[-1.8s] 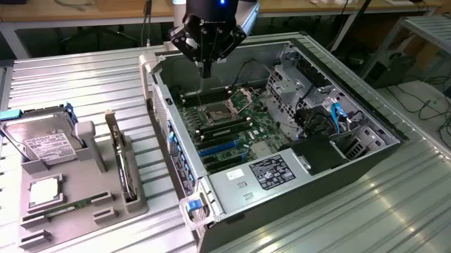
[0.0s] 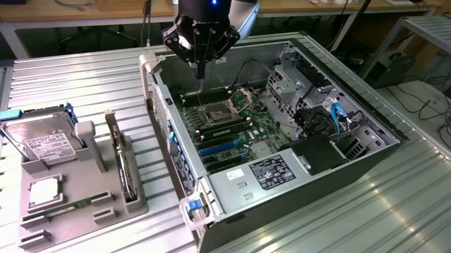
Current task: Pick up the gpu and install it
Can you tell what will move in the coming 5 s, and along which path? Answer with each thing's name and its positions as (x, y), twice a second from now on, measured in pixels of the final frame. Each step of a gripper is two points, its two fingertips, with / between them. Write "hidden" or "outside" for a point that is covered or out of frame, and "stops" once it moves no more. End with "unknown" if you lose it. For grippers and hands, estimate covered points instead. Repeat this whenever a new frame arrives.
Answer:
gripper: (200, 76)/(199, 76) (198, 77)/(198, 77) (197, 77)/(197, 77) (195, 77)/(195, 77) (193, 78)/(193, 78) (192, 78)/(191, 78) (190, 79)/(189, 79) (188, 79)/(188, 79) (186, 80)/(186, 80) stops

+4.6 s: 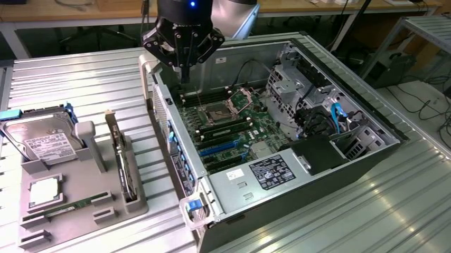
gripper: (185, 80)/(184, 80) (183, 81)/(183, 81) (182, 81)/(182, 81) (181, 82)/(181, 82) (180, 82)/(179, 82) (178, 83)/(178, 83) (177, 83)/(177, 83) (176, 84)/(176, 84) (175, 84)/(175, 84) stops

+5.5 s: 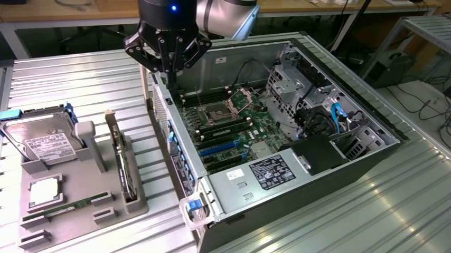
gripper: (172, 86)/(172, 86) (171, 87)/(171, 87) (170, 87)/(170, 87) (169, 88)/(169, 88) (169, 89)/(168, 89) (168, 90)/(167, 90) (167, 91)/(167, 91) (166, 92)/(166, 92) (165, 93)/(165, 93) (163, 94)/(163, 94) (161, 95)/(161, 95)

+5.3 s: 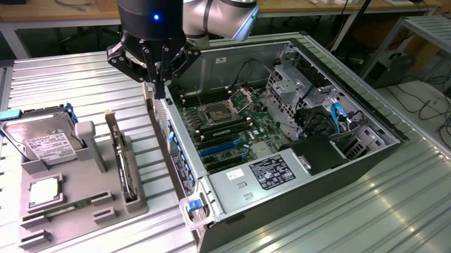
gripper: (160, 96)/(160, 96) (159, 97)/(159, 97) (158, 98)/(157, 98) (157, 99)/(156, 99) (155, 100)/(155, 100) (154, 101)/(154, 102) (153, 103)/(153, 103) (151, 104)/(151, 104) (149, 107)/(149, 107) (146, 109)/(146, 109) (142, 110)/(142, 111)

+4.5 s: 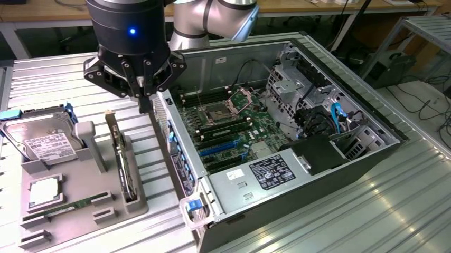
gripper: (146, 109)/(146, 109) (142, 110)/(142, 111) (139, 111)/(139, 111) (138, 112)/(137, 112) (136, 112)/(136, 112) (135, 112)/(135, 112) (135, 113)/(134, 113) (134, 113)/(133, 114) stops

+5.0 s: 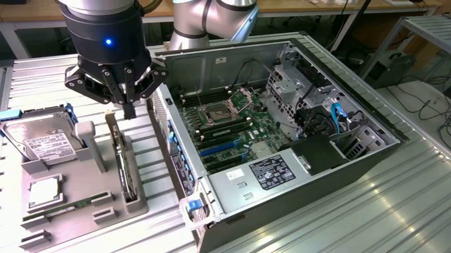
gripper: (131, 115)/(131, 115) (127, 115)/(127, 115) (121, 117)/(121, 117) (112, 119)/(112, 119) (100, 121)/(100, 122) (100, 122)/(100, 122) (100, 122)/(100, 122) (100, 122)/(100, 122) (108, 120)/(92, 123) (115, 119)/(84, 124) (122, 120)/(83, 128)

